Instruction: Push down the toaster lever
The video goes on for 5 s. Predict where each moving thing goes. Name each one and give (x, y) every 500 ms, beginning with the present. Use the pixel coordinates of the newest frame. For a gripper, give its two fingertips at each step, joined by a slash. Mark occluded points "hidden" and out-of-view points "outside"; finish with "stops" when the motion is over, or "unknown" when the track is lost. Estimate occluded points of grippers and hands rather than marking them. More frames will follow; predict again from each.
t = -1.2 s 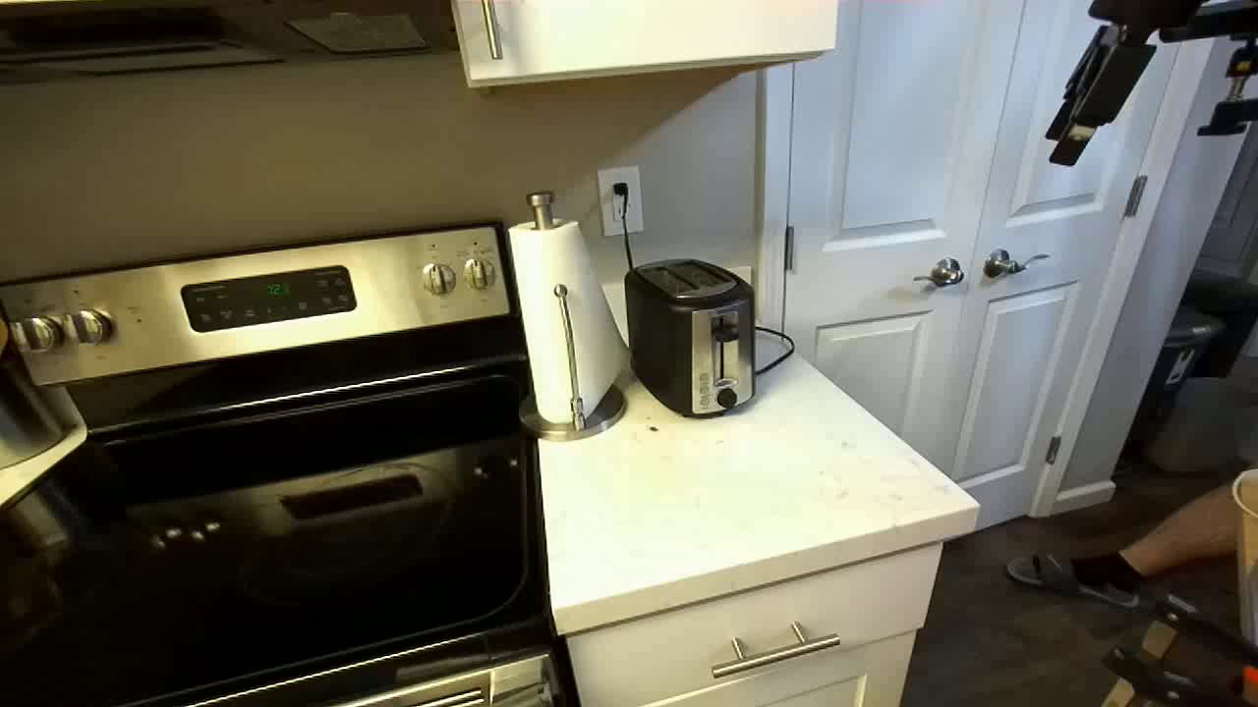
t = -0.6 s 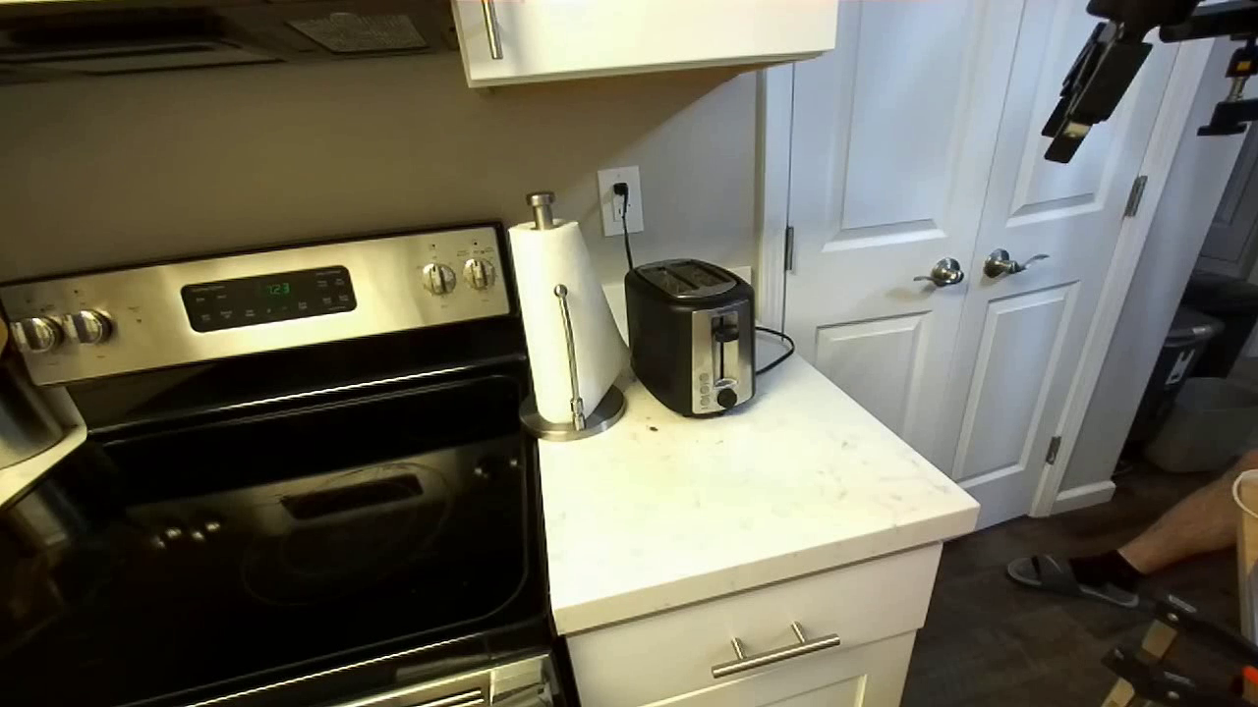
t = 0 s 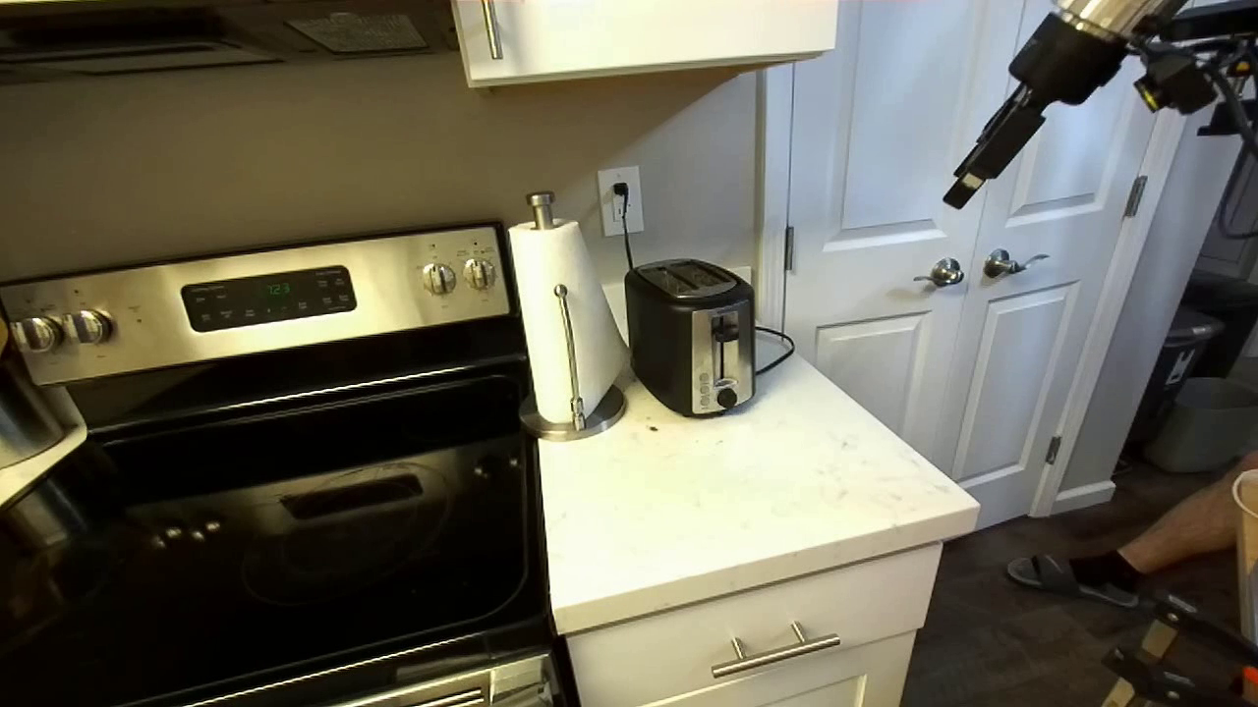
black robot gripper: (951, 206)/(953, 198) (887, 241)/(888, 234) (822, 275)/(822, 270) (780, 293)/(779, 289) (762, 299)/(760, 295) (755, 302)/(753, 298) (750, 298)/(748, 294) (742, 303)/(740, 299) (731, 318)/(729, 315) (726, 329)/(724, 325) (723, 342)/(721, 338)

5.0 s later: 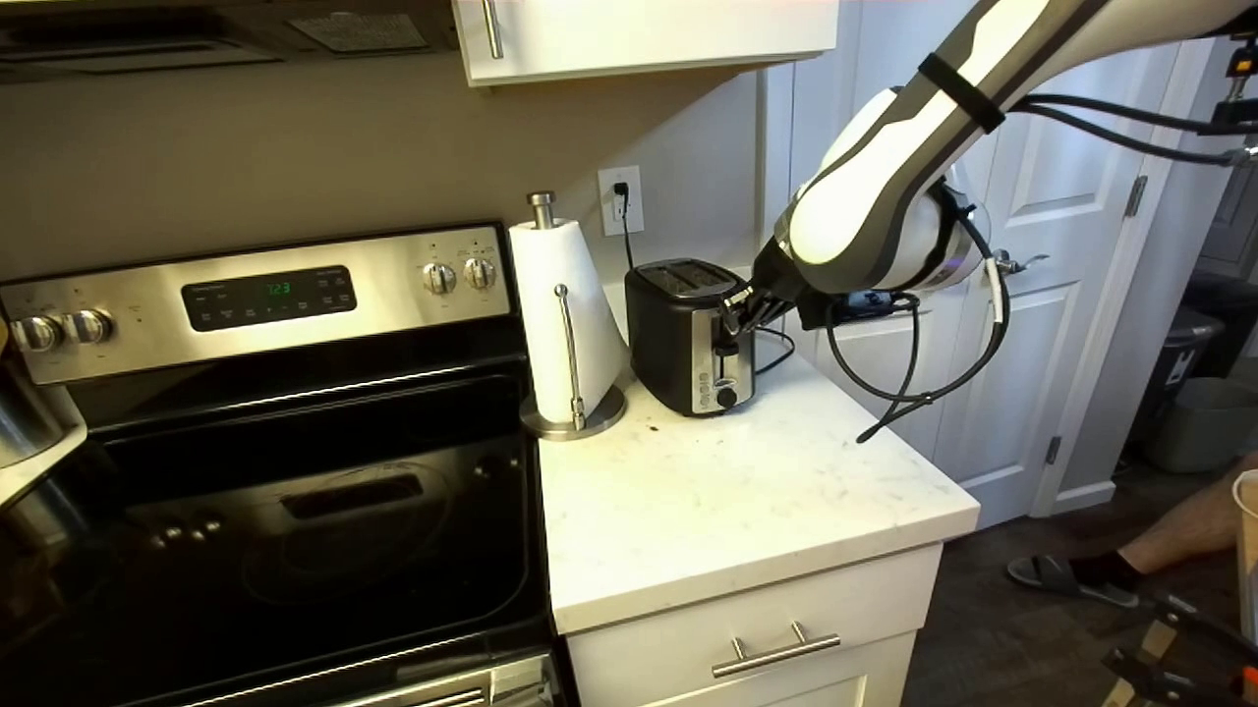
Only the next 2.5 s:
black toaster lever: (725, 348) (725, 366) stops
black robot gripper: (723, 342)/(721, 338) (725, 362)/(723, 358) stops

